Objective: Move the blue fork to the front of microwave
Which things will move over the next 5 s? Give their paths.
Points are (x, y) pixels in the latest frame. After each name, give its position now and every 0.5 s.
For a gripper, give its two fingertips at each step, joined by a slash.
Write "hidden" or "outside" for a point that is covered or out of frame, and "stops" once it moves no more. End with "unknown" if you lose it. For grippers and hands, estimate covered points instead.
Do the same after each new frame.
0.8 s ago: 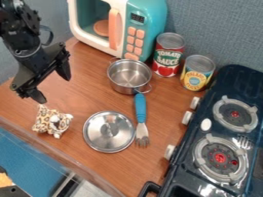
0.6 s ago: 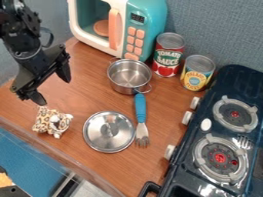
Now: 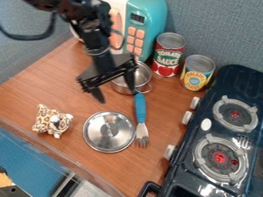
blue-handled fork: (141, 120) (142, 120) (146, 121) (150, 122) (136, 107) (119, 88) (101, 69) (90, 61) (84, 62) (79, 62) (81, 60)
black robot gripper: (103, 102)/(133, 91) (124, 105)/(151, 98) (132, 110)/(153, 105) (140, 114)/(154, 111) (126, 100)/(139, 97) (108, 82)/(120, 77) (89, 64)/(101, 57) (77, 58)/(88, 50) (71, 60)/(81, 53) (66, 61)/(76, 54) (68, 60)/(82, 49)

